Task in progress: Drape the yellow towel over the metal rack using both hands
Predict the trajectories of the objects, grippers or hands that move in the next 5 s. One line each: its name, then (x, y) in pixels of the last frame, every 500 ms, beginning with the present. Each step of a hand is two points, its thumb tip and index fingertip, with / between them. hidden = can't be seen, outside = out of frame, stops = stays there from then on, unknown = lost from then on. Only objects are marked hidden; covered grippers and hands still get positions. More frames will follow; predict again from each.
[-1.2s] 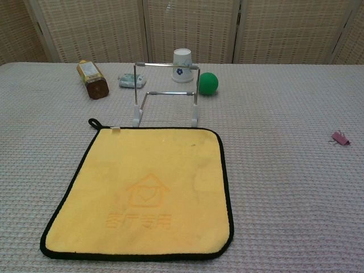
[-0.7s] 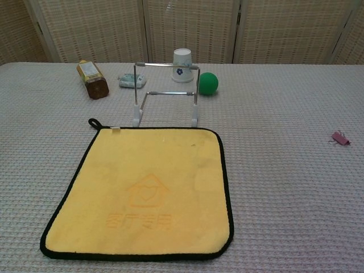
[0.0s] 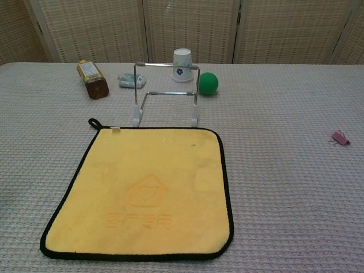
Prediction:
yellow towel with dark backing: (146, 192) (146, 192) (146, 192) (147, 191) (148, 190) (149, 189) (149, 189) (149, 189) (148, 189) (147, 188) (143, 178)
left robot hand: outside (14, 240)/(35, 203) (30, 255)/(57, 219) (47, 251)/(68, 221) (65, 240)/(76, 219) (74, 228)/(76, 217) (73, 228)/(75, 217) (71, 231)/(72, 218) (69, 232)/(71, 219) (66, 231)/(68, 219) (61, 210)/(62, 198)
right robot hand: outside outside outside outside outside outside (345, 188)/(302, 143) (259, 245)/(226, 220) (231, 250)/(205, 231) (216, 245)/(201, 233) (201, 220)/(198, 213)

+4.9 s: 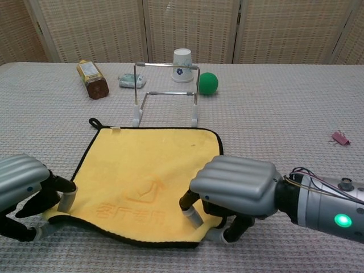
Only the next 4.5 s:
yellow towel with dark backing: (143, 184) (142, 152) (162, 88) (171, 71) (170, 68) (164, 68) (162, 69) (168, 90) stops
left robot hand: (61, 225)/(63, 213) (60, 149)/(59, 136) (98, 48)/(93, 31) (116, 17)/(110, 4) (123, 9)/(117, 0) (121, 9)/(115, 0) (115, 14)/(114, 1) (117, 30)/(122, 0) (94, 41)/(97, 0) outside
right robot hand: (203, 233)/(200, 227) (195, 165)/(192, 158) (226, 47)/(227, 35) (228, 19)/(229, 7) (223, 19)/(225, 9) (212, 21)/(215, 11) (208, 26)/(209, 16) (212, 32)/(204, 0) (250, 34)/(239, 0) outside

